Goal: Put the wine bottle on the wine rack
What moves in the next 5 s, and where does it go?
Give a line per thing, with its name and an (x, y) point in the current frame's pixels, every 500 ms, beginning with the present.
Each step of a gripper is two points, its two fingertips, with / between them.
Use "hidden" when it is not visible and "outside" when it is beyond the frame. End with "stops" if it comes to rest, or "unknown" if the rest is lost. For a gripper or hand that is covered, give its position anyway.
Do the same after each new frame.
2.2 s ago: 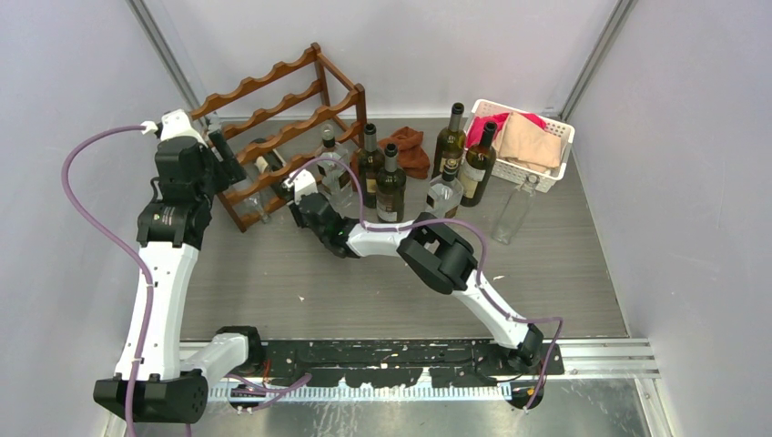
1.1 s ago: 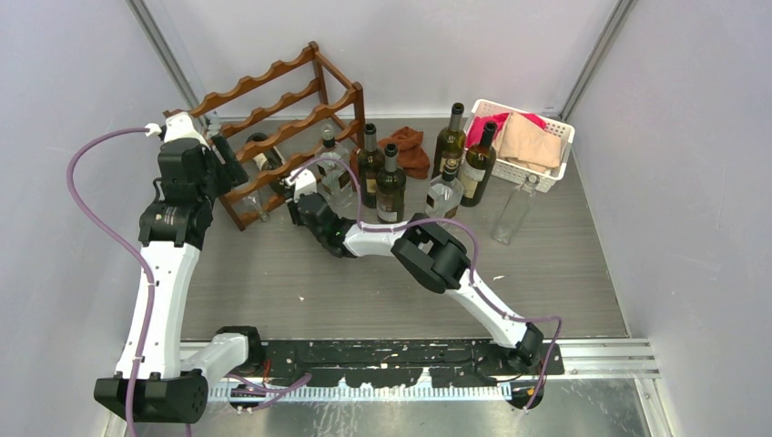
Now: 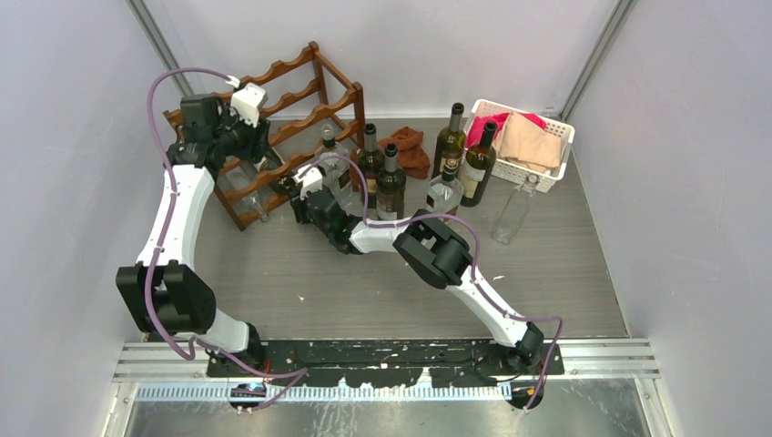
wooden wine rack: (276, 134) (276, 134) (276, 135) (276, 135) (275, 136) (274, 137) (274, 138) (273, 140) (271, 143) (268, 146) (267, 147)
plain clear glass bottle: (240, 179) (240, 180) (240, 180) (240, 181) (241, 183) (241, 185) (241, 187) (240, 189) (240, 192) (240, 198) (240, 199)
robot's left gripper: (252, 137)/(268, 145) (257, 140)/(264, 146) (259, 142)/(266, 147) (260, 143)/(266, 148) (260, 144)/(267, 149) (261, 145)/(267, 150) (261, 147)/(267, 152) (261, 148)/(267, 154) (260, 151)/(266, 157) (261, 158)/(267, 163) (257, 160)/(280, 173)
robot's right gripper: (291, 204)/(301, 199) (290, 204)/(300, 199) (290, 205)/(299, 200) (287, 206)/(297, 201) (283, 208)/(301, 200) (294, 211)/(306, 205) (293, 209)/(303, 204) (288, 221)/(313, 206) (288, 260)/(296, 232) (313, 255)/(306, 223) (327, 209)/(321, 167)

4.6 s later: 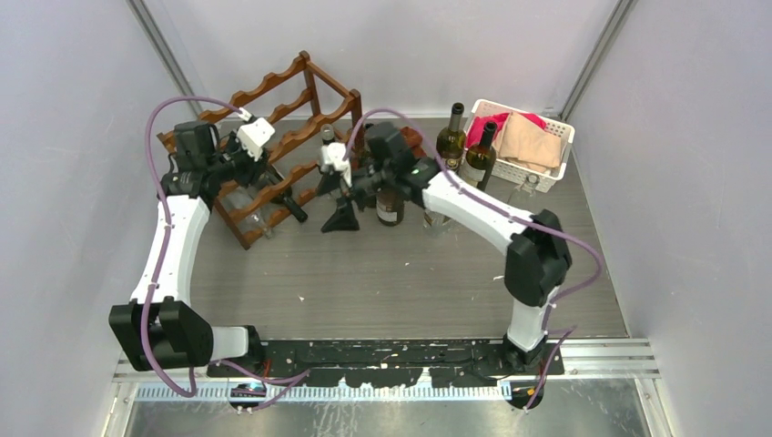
dark wine bottle with white label: (390, 190) (390, 190) (390, 190) (390, 190) (392, 188) (416, 176) (431, 168) stops
robot's left gripper: (260, 158)/(270, 167) (254, 155)/(280, 166) (245, 140)/(274, 140) (261, 134)/(280, 129) (265, 132)/(283, 126) (271, 131)/(288, 126) stops
robot's right gripper: (320, 232)/(313, 197) (336, 190)/(337, 150) (377, 146)/(400, 115) (383, 160)/(400, 141) (391, 157)/(399, 148) (425, 138)/(435, 130) (429, 138)/(442, 128) (418, 132)/(442, 111) (370, 144)/(387, 117) (362, 142)/(377, 125) (364, 137)/(372, 128)

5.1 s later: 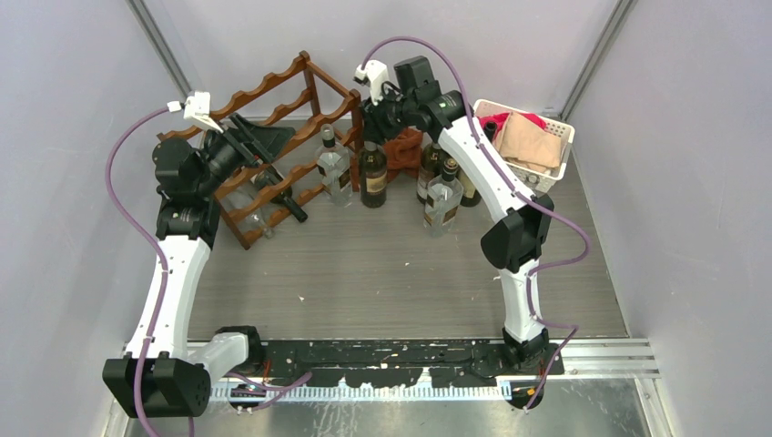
clear square labelled bottle: (334, 170) (334, 170) (334, 170) (334, 170) (334, 170) (334, 170) (334, 170) (336, 170) (361, 171) (371, 182) (378, 186)
dark wine bottle with gold label: (373, 170) (389, 162) (396, 158) stops
robot's left gripper: (275, 131)/(292, 128) (275, 131)/(292, 128) (280, 132)/(298, 129) (280, 132)/(297, 129) (270, 139)/(292, 138) (263, 145)/(288, 146) (263, 148)/(289, 150) (281, 157)/(304, 164) (330, 198)/(354, 224) (345, 188)/(370, 214) (367, 189)/(382, 207)
robot's right gripper: (365, 136)/(373, 128) (383, 127)/(392, 118) (391, 124)/(399, 116) (384, 120)/(404, 101) (336, 142)/(352, 112) (323, 150)/(343, 128) (314, 145)/(329, 130) (323, 145)/(331, 138) (357, 133)/(366, 127) (370, 142)/(379, 138) (384, 137)/(392, 136)

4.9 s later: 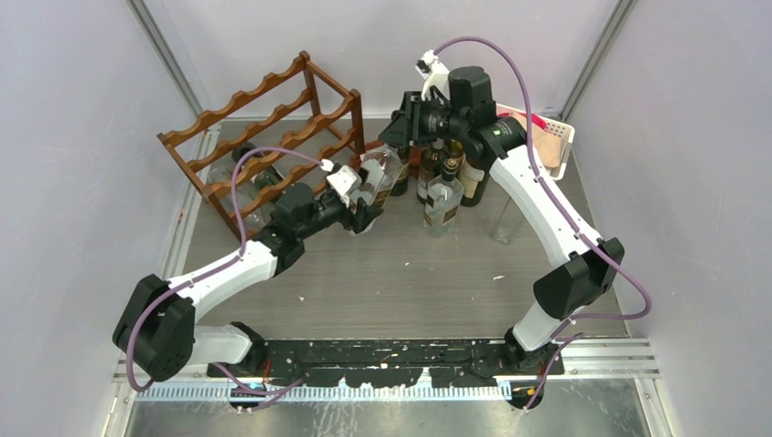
clear square labelled bottle: (379, 181) (375, 206) (373, 233) (370, 245) (369, 246) (370, 248) (366, 238) (354, 210) (342, 196) (334, 187) (322, 180)
robot's left gripper: (366, 190)/(381, 207) (365, 214)/(376, 234) (360, 238)/(366, 261) (357, 242)/(362, 267) (357, 242)/(362, 267) (359, 229)/(368, 266) (322, 202)/(348, 236) (273, 152)/(316, 166) stops
robot's right gripper: (380, 137)/(389, 135) (397, 154)/(418, 134) (400, 210)/(396, 167) (398, 249)/(385, 210) (393, 250)/(384, 217) (394, 250)/(389, 221) (390, 249)/(393, 222) (364, 220)/(380, 200) (353, 211)/(372, 194) (345, 204)/(364, 188) (333, 203)/(353, 188)

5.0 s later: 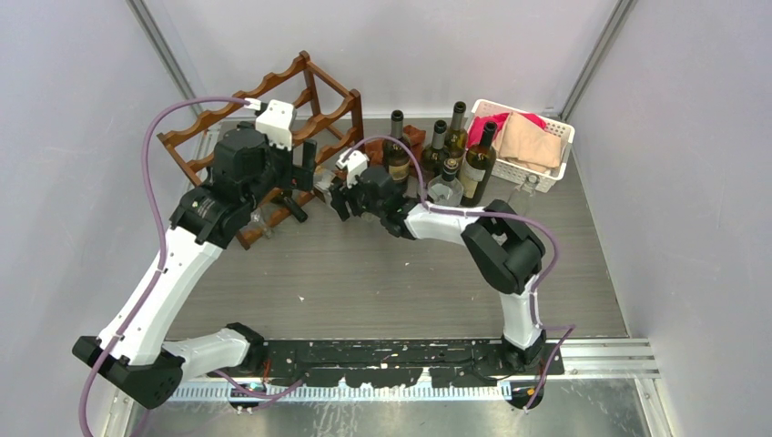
clear square labelled bottle: (321, 180) (304, 170) stops
robot's left gripper: (273, 151)/(314, 162) (271, 154)/(312, 165) (273, 153)/(313, 165) (270, 151)/(308, 165) (269, 152)/(305, 167) (264, 150)/(299, 165) (265, 149)/(298, 164) (268, 147)/(296, 159) (281, 150)/(289, 155) stops
robot's right gripper: (332, 202)/(351, 187) (314, 187)/(333, 174) (314, 174)/(339, 157) (324, 176)/(341, 163) (331, 191)/(340, 183) (331, 189)/(339, 182) (330, 191)/(341, 182) (333, 193)/(341, 187) stops

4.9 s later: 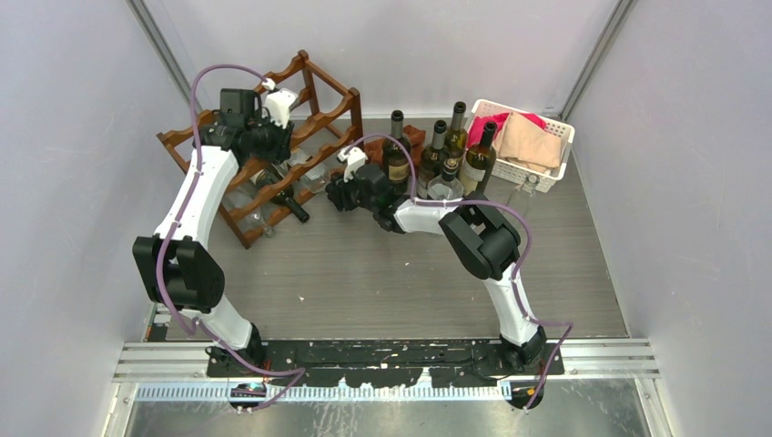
robot's right gripper: (331, 195)/(339, 191) (326, 193)/(335, 190) (324, 196)/(333, 193) (321, 194)/(330, 191) (321, 192)/(330, 190) (320, 192)/(330, 189) (322, 192)/(331, 187) (321, 191)/(329, 184) stops

